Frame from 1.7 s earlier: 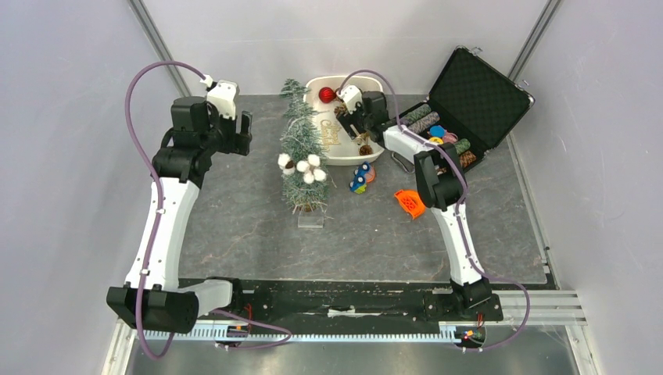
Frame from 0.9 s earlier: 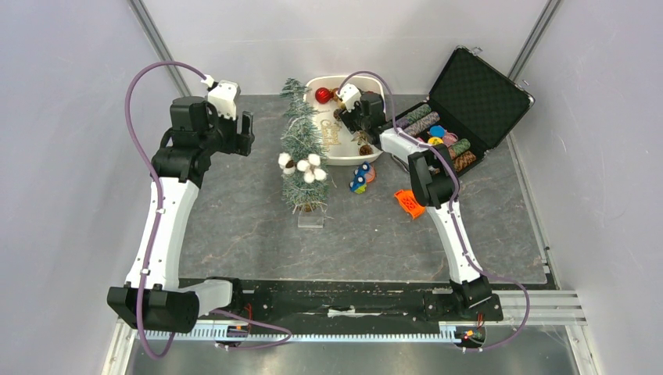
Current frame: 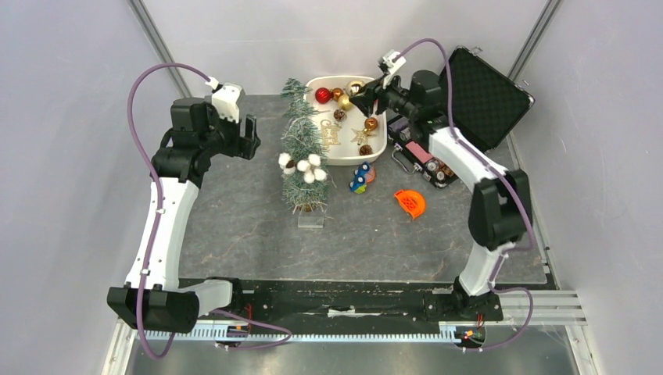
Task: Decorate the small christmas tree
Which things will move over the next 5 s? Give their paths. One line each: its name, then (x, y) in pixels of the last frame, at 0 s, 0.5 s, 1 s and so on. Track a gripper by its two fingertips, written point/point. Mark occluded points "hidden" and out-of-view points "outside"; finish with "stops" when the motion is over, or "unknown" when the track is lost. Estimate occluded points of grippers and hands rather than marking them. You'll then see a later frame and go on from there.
large shiny gold bauble: (355, 90) (343, 126) (339, 148) (342, 154) (338, 130) (328, 112) (318, 100) (313, 92) stops
robot's left gripper: (234, 133)/(259, 141) (246, 134)/(269, 144) (257, 125)/(280, 138) (278, 92)/(305, 102) (280, 94)/(308, 104) (253, 101)/(282, 110) (266, 122)/(288, 130) (266, 121)/(287, 129) (264, 113)/(285, 122) (267, 91)/(289, 102) (267, 91)/(289, 101)
robot's right gripper: (351, 99)/(362, 88) (347, 141)/(354, 123) (340, 160)/(344, 139) (342, 166)/(347, 147) (341, 154)/(346, 133) (308, 97)/(315, 75) (303, 93)/(312, 73) (313, 106)/(321, 87) (315, 102)/(325, 83) (312, 105)/(322, 86) (313, 106)/(323, 89)

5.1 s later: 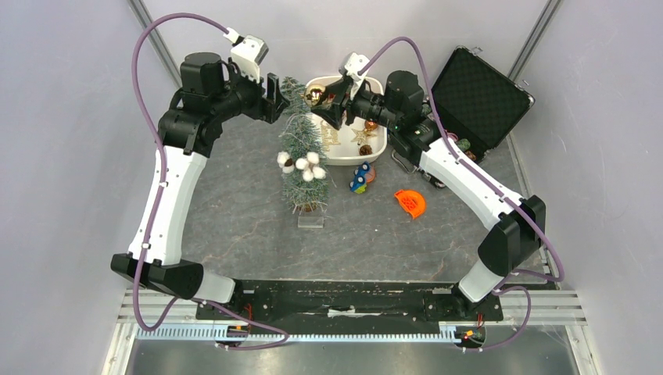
large shiny gold bauble: (315, 95) (316, 97) (313, 100) (316, 105) (317, 105) (318, 107) (317, 110) stops
robot's left gripper: (267, 91)/(289, 101) (259, 86)/(283, 99) (266, 81)/(290, 92) (271, 86)/(288, 94) (272, 86)/(287, 94) (264, 84)/(283, 93) (263, 86)/(288, 98) (270, 87)/(295, 99) (279, 88)/(294, 95) (283, 89)/(291, 92) (285, 90)/(290, 93)
robot's right gripper: (313, 107)/(323, 89) (313, 109)/(323, 92) (310, 111)/(321, 94) (312, 117)/(323, 101) (314, 117)/(325, 101) (315, 119)/(325, 103) stops

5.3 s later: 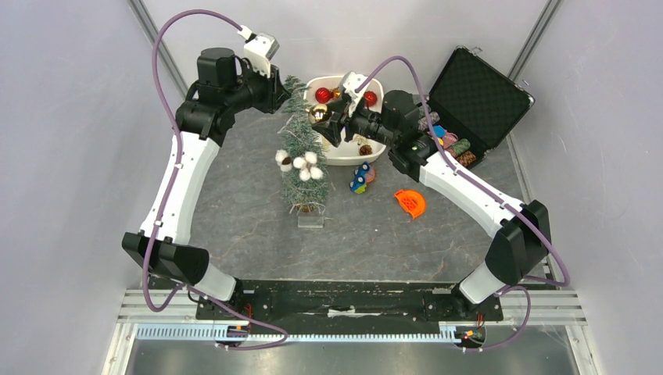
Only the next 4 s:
robot's left gripper: (285, 91)/(290, 93) (285, 92)/(290, 95) (283, 93)/(291, 97) (278, 91)/(294, 100) (274, 94)/(294, 105) (251, 98)/(278, 112) (222, 119)/(250, 125) (222, 169)/(246, 167) (225, 173)/(249, 169)
robot's right gripper: (313, 126)/(324, 107) (312, 129)/(325, 108) (312, 133)/(325, 109) (313, 134)/(326, 109) (314, 134)/(329, 108) (329, 121)/(351, 91) (401, 119)/(432, 111) (432, 171)/(462, 173) (440, 191)/(471, 194)

